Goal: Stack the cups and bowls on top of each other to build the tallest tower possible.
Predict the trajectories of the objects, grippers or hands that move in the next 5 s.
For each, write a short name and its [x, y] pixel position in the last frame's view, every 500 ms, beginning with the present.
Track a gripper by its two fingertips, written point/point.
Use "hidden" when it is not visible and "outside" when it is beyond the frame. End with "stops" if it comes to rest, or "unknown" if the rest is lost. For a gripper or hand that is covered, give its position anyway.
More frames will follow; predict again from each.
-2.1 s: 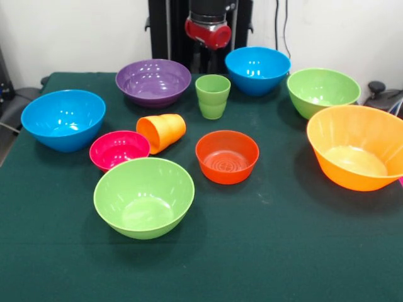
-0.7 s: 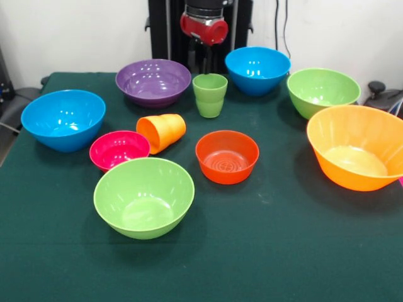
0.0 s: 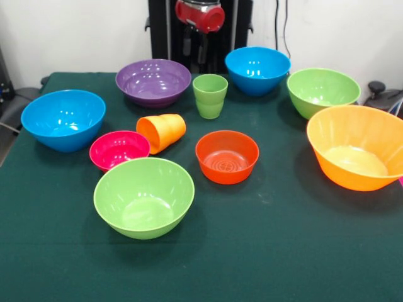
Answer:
green cup: [210, 96] [210, 96] [210, 96] [210, 96] [210, 96] [208, 95] [210, 92] [212, 92] [209, 92] [205, 92] [203, 90]
gripper: [200, 62]/[189, 56] [201, 60]/[190, 53] [207, 61]/[195, 55] [206, 68]/[195, 62] [203, 82]/[193, 75] [206, 87]/[196, 79] [204, 85]/[200, 82] [203, 84]/[203, 84] [200, 84]/[200, 84] [194, 83]/[194, 83] [192, 80]/[192, 80]

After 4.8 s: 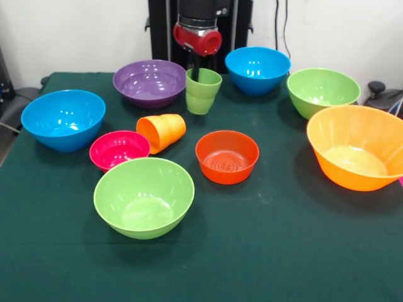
green cup: [203, 91] [202, 89] [206, 86] [208, 78] [209, 68] [212, 61] [226, 70] [226, 83] [216, 96] [223, 100] [235, 101]
gripper: [192, 81]/[192, 81] [192, 79]/[192, 79] [196, 78]/[196, 78] [198, 70]/[198, 70] [197, 57]/[197, 57] [201, 51]/[201, 51] [213, 59]/[213, 59] [213, 72]/[213, 72] [202, 85]/[202, 85] [197, 90]/[197, 90] [219, 89]/[219, 89]

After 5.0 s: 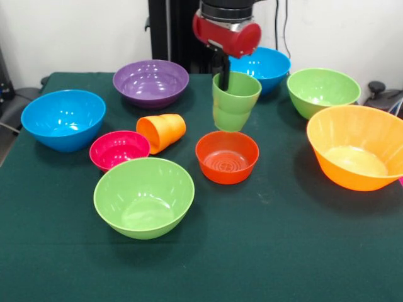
green cup: [235, 101] [240, 107] [233, 112] [228, 112] [227, 112] [228, 113] [229, 115] [229, 117] [230, 121] [232, 124] [235, 126]
small red-orange bowl: [227, 157] [227, 157] [227, 157] [227, 157] [227, 157] [227, 156] [228, 154] [227, 147] [226, 150] [224, 155] [224, 157]
gripper: [219, 89]/[219, 89] [227, 95]/[227, 95] [221, 103]/[221, 103] [215, 103]/[215, 103] [215, 103]/[215, 103] [215, 103]/[215, 103] [216, 105]/[216, 105] [217, 108]/[217, 108] [218, 110]/[218, 110] [219, 119]/[219, 119] [218, 113]/[218, 113]

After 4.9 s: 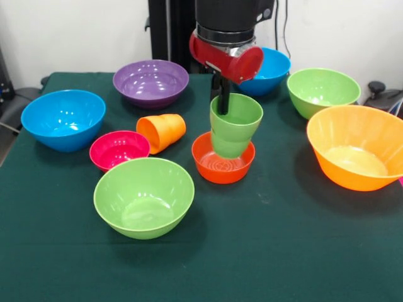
green cup: [235, 125] [234, 134] [233, 143] [232, 144] [232, 135] [232, 121] [230, 118] [226, 121] [225, 121] [226, 119] [227, 118]
gripper: [219, 113]/[219, 113] [218, 123]/[218, 123] [218, 133]/[218, 133] [218, 134]/[218, 134] [217, 126]/[217, 126] [218, 108]/[218, 108] [216, 105]/[216, 105] [213, 110]/[213, 110] [213, 111]/[213, 111] [214, 109]/[214, 109] [215, 107]/[215, 107]

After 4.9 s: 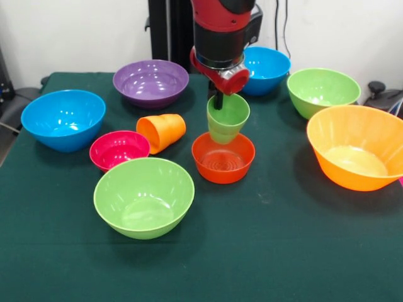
green cup: [227, 118] [228, 117] [228, 118] [225, 133] [219, 148] [221, 148] [223, 148] stops
gripper: [215, 108]/[215, 108] [215, 106]/[215, 106] [215, 108]/[215, 108] [213, 124]/[213, 124] [205, 141]/[205, 141] [207, 141]/[207, 141] [210, 141]/[210, 141] [216, 138]/[216, 138] [224, 142]/[211, 130] [230, 139]/[216, 127] [224, 99]/[209, 87]

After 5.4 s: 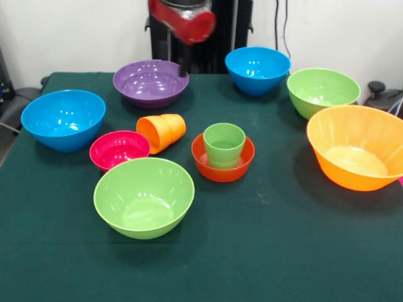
small pink bowl: [120, 153] [120, 153] [120, 153] [120, 153] [120, 153] [120, 153] [119, 153] [127, 150] [133, 148] [130, 150] [127, 152]
gripper: [178, 75]/[164, 63] [127, 90]/[111, 78] [127, 117]/[105, 111] [159, 130]/[136, 127] [161, 129]/[137, 128] [125, 130]/[103, 128] [124, 140]/[102, 139] [145, 155]/[124, 156] [149, 156]/[129, 157] [145, 148]/[124, 149] [113, 128]/[90, 127]

